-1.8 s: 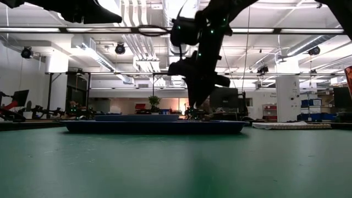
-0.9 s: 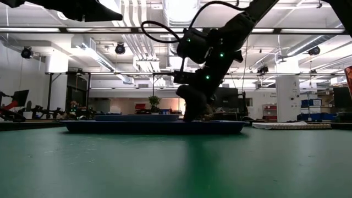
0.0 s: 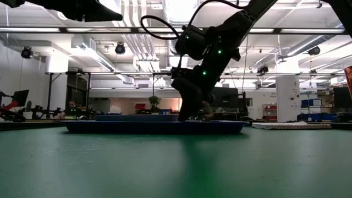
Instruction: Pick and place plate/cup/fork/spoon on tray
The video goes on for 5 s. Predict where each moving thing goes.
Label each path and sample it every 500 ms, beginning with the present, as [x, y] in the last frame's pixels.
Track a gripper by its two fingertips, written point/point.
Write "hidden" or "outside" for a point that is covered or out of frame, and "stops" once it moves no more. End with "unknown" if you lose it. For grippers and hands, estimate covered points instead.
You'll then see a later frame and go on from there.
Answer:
copper textured cup: [350, 85] [350, 85] [350, 85] [350, 85] [350, 85] [350, 85] [350, 85] [348, 82] [310, 74] [219, 73] [188, 77]
right gripper: [181, 122]/[178, 120] outside outside outside outside outside outside outside [297, 57]/[300, 54] [213, 60]/[215, 58] [185, 68]/[186, 65]

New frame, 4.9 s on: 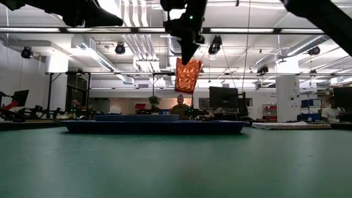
copper textured cup: [188, 75] [190, 85] [185, 95] [182, 103] [180, 107] stops
left gripper: [123, 24]/[122, 21] [122, 25]/[121, 22] [122, 25]/[121, 23] [122, 25]/[121, 23] [122, 25]/[121, 23] [122, 25]/[121, 23] [119, 34]/[119, 30] [115, 43]/[116, 37] [116, 49]/[117, 44] stops
right gripper: [184, 65]/[185, 63] [187, 76]/[188, 73] [183, 85]/[184, 83] [179, 94]/[180, 92] [177, 97]/[179, 95] [180, 86]/[178, 84] [171, 71]/[169, 68] [162, 56]/[159, 52] [168, 66]/[166, 62] [178, 74]/[176, 71] [189, 82]/[187, 79]

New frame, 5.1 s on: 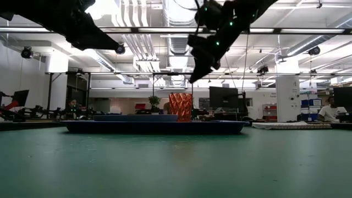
right gripper: [191, 84]/[189, 81] [206, 114]/[203, 112] [209, 123]/[206, 121] [206, 121]/[203, 118] [204, 121]/[201, 119] [204, 124]/[202, 122] [208, 124]/[206, 122] [209, 123]/[207, 121] [207, 122]/[205, 119] [205, 120]/[203, 118] [187, 114]/[186, 112]

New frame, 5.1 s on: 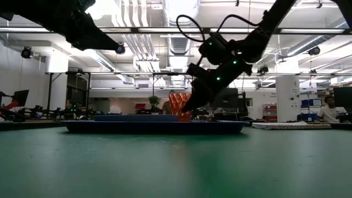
left gripper: [117, 49]/[118, 44] [117, 49]/[118, 44] [117, 49]/[118, 44] [117, 49]/[118, 44] [117, 49]/[118, 44] [117, 49]/[118, 44] [117, 49]/[118, 44] [116, 49]/[117, 45] [100, 62]/[102, 59] [94, 63]/[94, 59] [91, 59]/[90, 54]
right gripper: [183, 113]/[181, 111] [186, 122]/[184, 119] [195, 125]/[193, 122] [201, 125]/[199, 123] [203, 120]/[201, 118] [205, 122]/[203, 120] [206, 125]/[203, 123] [200, 108]/[198, 105] [224, 79]/[222, 76] [247, 61]/[246, 57] [266, 46]/[267, 42]

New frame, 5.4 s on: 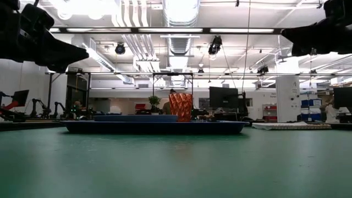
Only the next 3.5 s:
left gripper: [89, 56]/[86, 50] [90, 65]/[87, 61] [89, 73]/[88, 70] [89, 78]/[87, 74] [89, 81]/[87, 77] stops
right gripper: [281, 34]/[284, 30] [279, 49]/[281, 45] stops

